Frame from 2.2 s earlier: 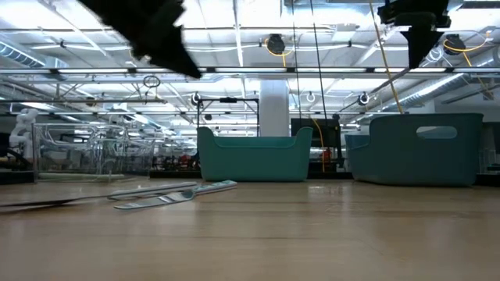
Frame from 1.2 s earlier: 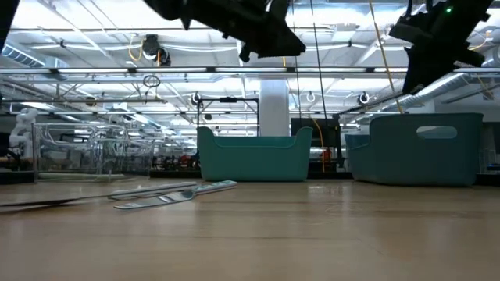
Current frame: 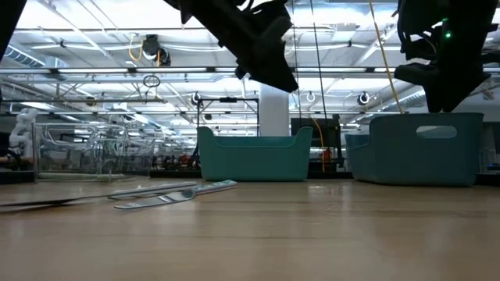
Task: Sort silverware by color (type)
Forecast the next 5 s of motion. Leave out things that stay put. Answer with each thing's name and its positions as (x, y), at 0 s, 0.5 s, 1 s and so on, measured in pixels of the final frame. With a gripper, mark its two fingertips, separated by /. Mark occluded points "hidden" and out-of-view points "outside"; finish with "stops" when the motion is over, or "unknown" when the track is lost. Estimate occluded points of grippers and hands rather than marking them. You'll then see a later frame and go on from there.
silver table knife: (180, 195) (180, 195) (180, 195) (182, 195) (186, 195) (219, 173) (250, 109) (244, 113) (250, 113) (257, 111) (274, 109)
robot's left gripper: (292, 90)/(296, 88) (251, 123)/(253, 123) (218, 137)/(226, 138) (211, 172)/(231, 176) (224, 191)/(234, 196) (264, 169)/(267, 170) (295, 106)/(297, 107) (288, 115)/(289, 116) (298, 114)/(300, 115) (302, 114)/(304, 114) (293, 86)/(311, 90)
robot's right gripper: (436, 113)/(448, 109) (371, 65)/(378, 67) (347, 71)/(347, 71) (366, 148)/(360, 141) (388, 150)/(377, 143) (410, 154)/(393, 150) (398, 140)/(386, 137) (396, 142)/(386, 138) (376, 148)/(363, 139) (368, 140)/(363, 137) (372, 141)/(368, 139)

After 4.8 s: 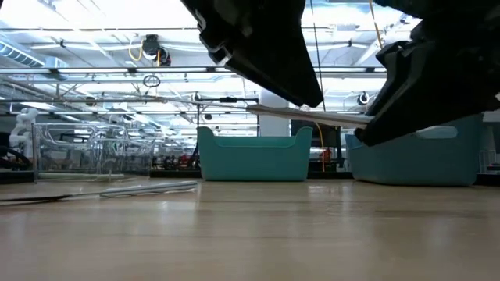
silver table knife: (262, 110) (293, 106) (312, 82) (332, 62) (336, 17) (391, 62) (429, 111) (441, 125) hidden hidden hidden
robot's left gripper: (305, 103)/(316, 103) (289, 68)/(305, 74) (240, 60)/(250, 74) (213, 81)/(220, 88) (221, 65)/(227, 68) (217, 69)/(221, 64) (217, 68)/(221, 64) (220, 72)/(226, 68) stops
robot's right gripper: (365, 138)/(361, 136) (382, 119)/(380, 117) (391, 86)/(390, 84) (393, 62)/(393, 61) (383, 22)/(385, 22) (410, 71)/(414, 71) (440, 101)/(445, 100) (467, 114)/(472, 112) (457, 108)/(461, 106) (438, 118)/(442, 117) (429, 132)/(433, 129)

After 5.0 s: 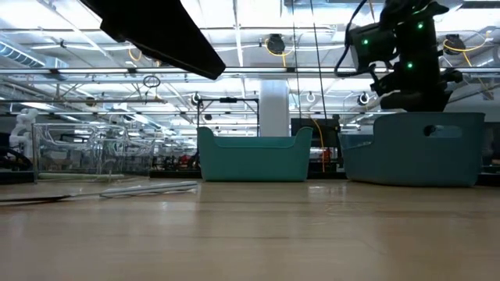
silver table knife: (97, 194) (97, 194) (97, 194) (97, 194) (97, 194) (97, 194) (97, 194) (103, 192) (122, 159) (145, 133) (142, 147)
robot's left gripper: (220, 75)/(224, 71) (200, 96)/(203, 97) (168, 130)/(170, 136) (154, 142)/(158, 149) (154, 141)/(158, 147) (153, 169)/(158, 181) (158, 193)/(168, 201) (165, 199)/(166, 200) (198, 150)/(199, 151) (221, 122)/(221, 123) (219, 140)/(219, 142)
robot's right gripper: (429, 132)/(433, 129) (427, 120)/(431, 117) (378, 68)/(381, 71) (368, 52)/(366, 55) (359, 84)/(353, 86) (353, 122)/(347, 120) (354, 126)/(348, 123) (354, 125)/(349, 123) (331, 108)/(329, 110) (285, 129)/(288, 131) (252, 136)/(256, 135)

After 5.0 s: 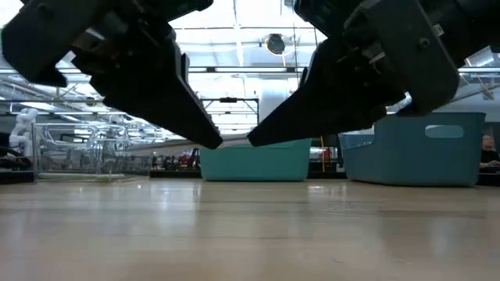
silver table knife: (142, 148) (159, 146) (229, 91) (300, 40) (335, 49) (344, 68) (374, 91) (399, 112) hidden hidden hidden
robot's left gripper: (219, 140)/(219, 142) (227, 134)/(227, 135) (234, 76)/(249, 75) (239, 42)/(260, 32) (239, 42)/(260, 30) (239, 44)/(260, 31) (227, 47)/(247, 32) (226, 48)/(246, 33) (228, 50)/(248, 35) (227, 50)/(247, 36) (242, 48)/(247, 45)
robot's right gripper: (253, 137)/(256, 136) (261, 137)/(262, 136) (316, 77)/(316, 79) (367, 8)/(368, 12) (389, 18)/(391, 18) (379, 33)/(382, 33) (411, 60)/(414, 60) (430, 87)/(433, 86) (437, 104)/(441, 100) (434, 106)/(439, 102) (364, 69)/(365, 68)

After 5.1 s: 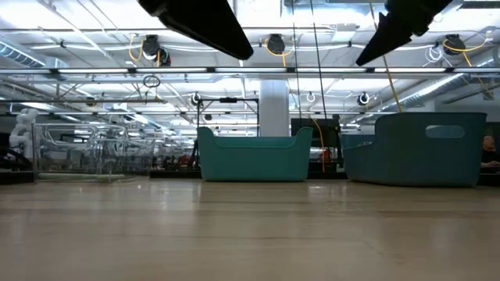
robot's left gripper: (246, 54)/(250, 53) (276, 74)/(277, 74) (265, 50)/(265, 50) (209, 60)/(209, 60) (177, 70)/(177, 70) (140, 79)/(140, 79) (131, 75)/(131, 75) (124, 71)/(124, 71) (120, 72)/(120, 72) (118, 73)/(118, 73) (113, 62)/(113, 62)
robot's right gripper: (359, 64)/(361, 63) (360, 65)/(359, 65) (385, 60)/(384, 60) (409, 83)/(408, 83) (417, 108)/(417, 108) (421, 96)/(421, 96) (424, 97)/(424, 97) (429, 88)/(429, 88) (431, 73)/(431, 73) stops

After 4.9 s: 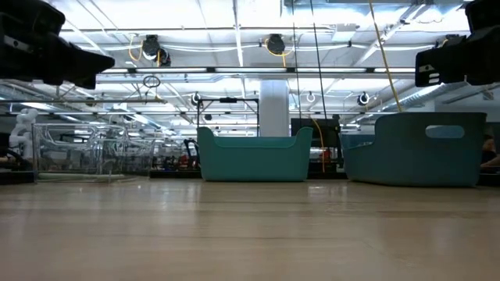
robot's right gripper: (430, 71)/(430, 71) (430, 71)/(430, 71) (429, 72)/(429, 72) (422, 66)/(422, 66) (406, 74)/(406, 74) (406, 71)/(406, 71) (404, 60)/(404, 60) stops

